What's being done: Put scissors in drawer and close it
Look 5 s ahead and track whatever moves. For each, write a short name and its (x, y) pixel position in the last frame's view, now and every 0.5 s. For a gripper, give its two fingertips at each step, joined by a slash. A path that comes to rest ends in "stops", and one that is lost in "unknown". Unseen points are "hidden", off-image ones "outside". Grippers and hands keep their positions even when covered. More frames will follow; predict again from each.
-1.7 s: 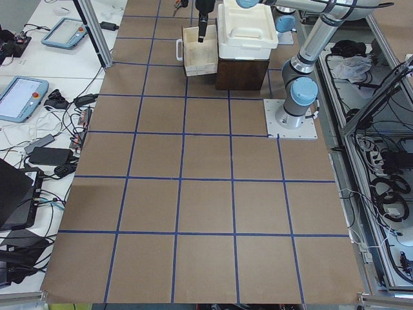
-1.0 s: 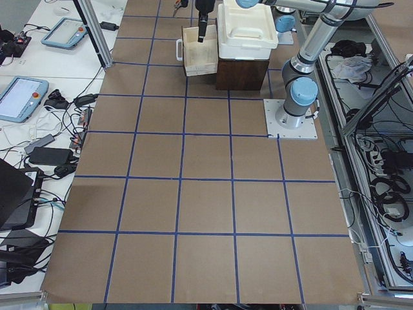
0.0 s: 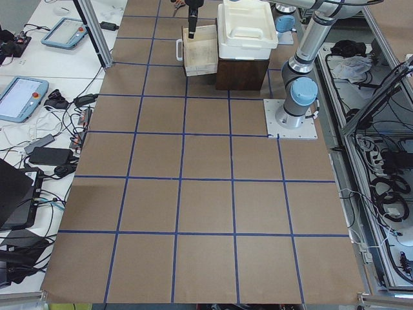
robot's right gripper: outside outside outside outside (184, 3)/(172, 1) (182, 6)/(171, 4) (183, 9)/(173, 7) (180, 10)/(175, 9) (179, 6)/(175, 5) outside outside

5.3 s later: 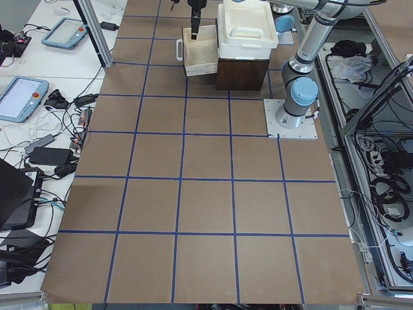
orange-handled scissors: (174, 2) (182, 15) (191, 28) (198, 40) (199, 45) (199, 49) stops
robot's left gripper: (193, 40)/(194, 27) (193, 40)/(194, 27) (193, 40)/(194, 27) (193, 40)/(194, 27) (194, 40)/(194, 27) (194, 40)/(194, 27) (194, 40)/(194, 27) (197, 47)/(197, 34) (194, 56)/(194, 42) (186, 65)/(185, 52) (174, 57)/(172, 45)
robot's right gripper: (178, 5)/(172, 3) (188, 22)/(182, 21) (197, 34)/(191, 33) (201, 43)/(195, 43) (203, 47)/(197, 47) (202, 44)/(191, 43) (194, 14)/(179, 11) outside outside outside outside

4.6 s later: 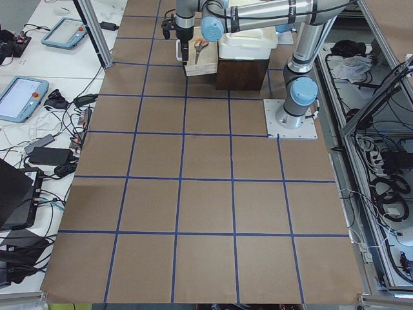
robot's left gripper: (184, 65)/(183, 52) (172, 56)/(170, 44) (166, 56)/(163, 45) (163, 58)/(160, 48) (165, 60)/(163, 50) (170, 63)/(167, 53) (177, 66)/(176, 57) (178, 68)/(178, 59) (179, 68)/(179, 59) (180, 66)/(179, 56) (181, 64)/(180, 54)

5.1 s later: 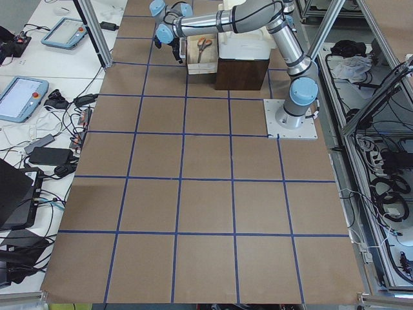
orange-handled scissors: (202, 48) (207, 48) (211, 47) hidden hidden hidden hidden hidden hidden hidden hidden
wooden drawer with white handle: (202, 50) (207, 49) (212, 49) (217, 48) (222, 48) (227, 47) (229, 47) stops
robot's left gripper: (181, 63)/(180, 54) (185, 61)/(183, 52) (190, 59)/(188, 50) (195, 59)/(193, 49) (201, 55)/(199, 46) (204, 55)/(201, 46) (207, 54)/(204, 46) (209, 53)/(206, 44) (210, 51)/(208, 43) (207, 53)/(204, 44) (201, 51)/(199, 41)

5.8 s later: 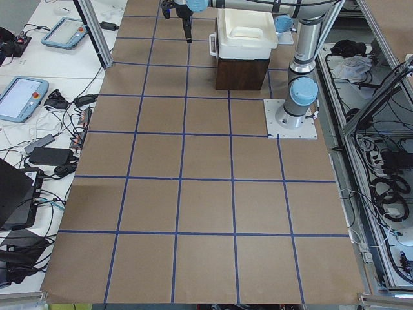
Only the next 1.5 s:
robot's left gripper: (189, 43)/(188, 31) (186, 44)/(186, 31) (200, 44)/(199, 32) (196, 46)/(196, 33)

